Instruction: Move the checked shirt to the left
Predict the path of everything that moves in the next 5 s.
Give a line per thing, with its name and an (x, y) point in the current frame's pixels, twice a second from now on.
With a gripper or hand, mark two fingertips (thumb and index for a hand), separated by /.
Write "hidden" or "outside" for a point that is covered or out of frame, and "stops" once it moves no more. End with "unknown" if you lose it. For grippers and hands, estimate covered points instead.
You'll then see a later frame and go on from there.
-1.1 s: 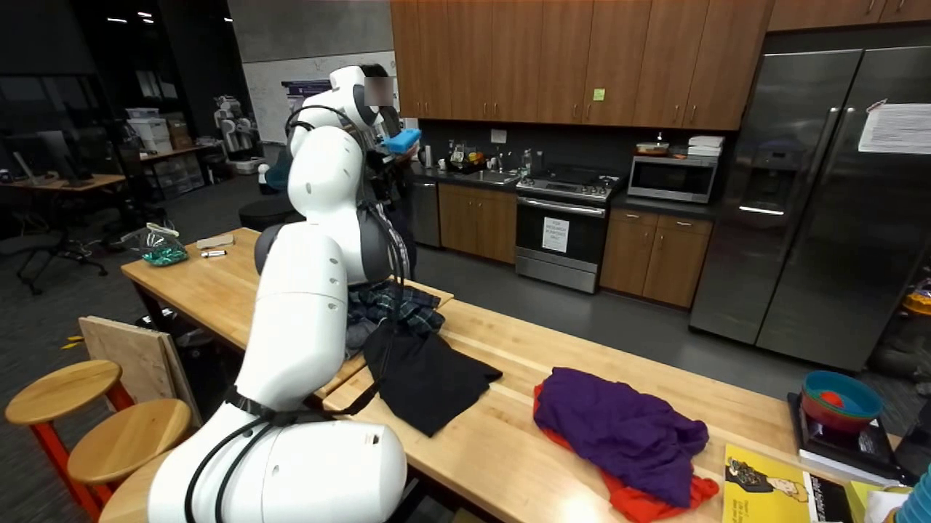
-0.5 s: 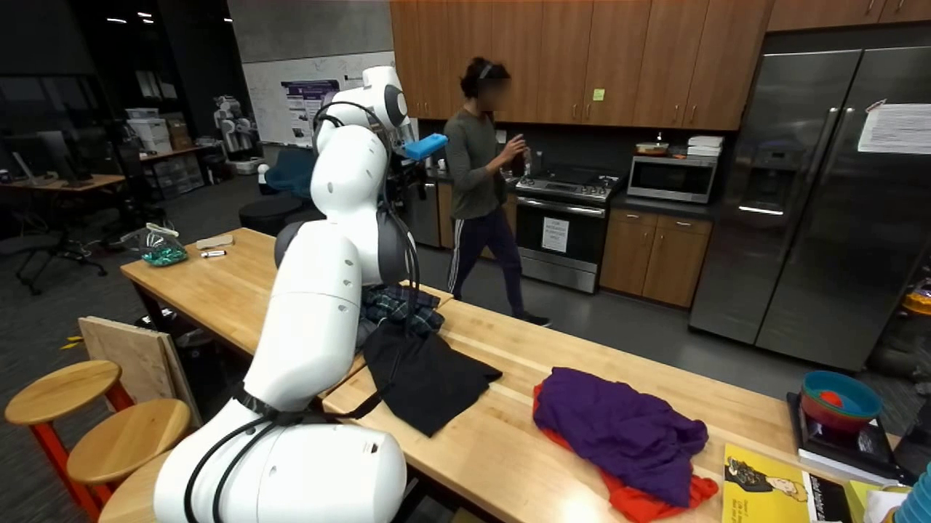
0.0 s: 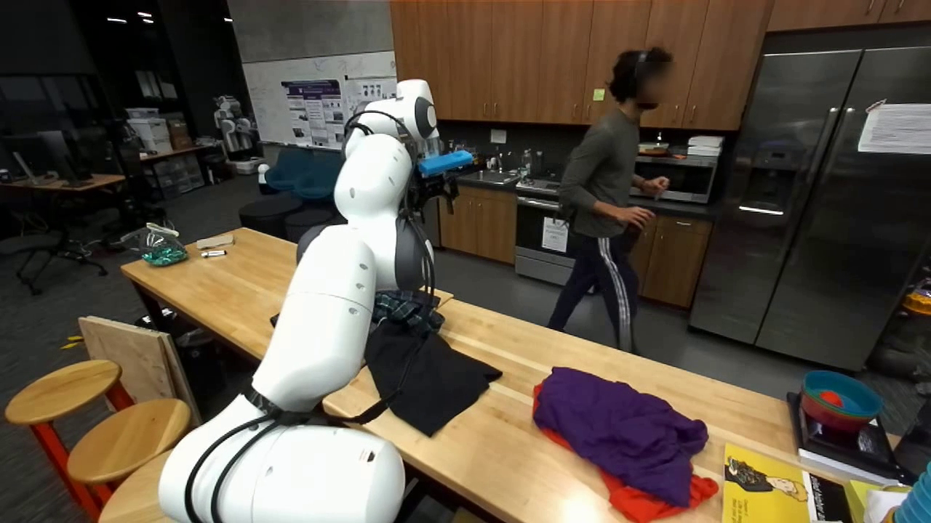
human hand (person's left) on the right: (662, 179)/(668, 182) (842, 198)/(851, 202) outside outside outside outside outside outside outside outside outside
gripper: (450, 214)/(424, 223) (480, 254)/(450, 261) (489, 288)/(455, 293) (503, 305)/(470, 313) (534, 302)/(505, 317) (554, 311)/(536, 334) (574, 329)/(564, 352) (600, 318)/(591, 334) (591, 265)/(582, 281) (576, 236)/(565, 254) (561, 223)/(546, 241)

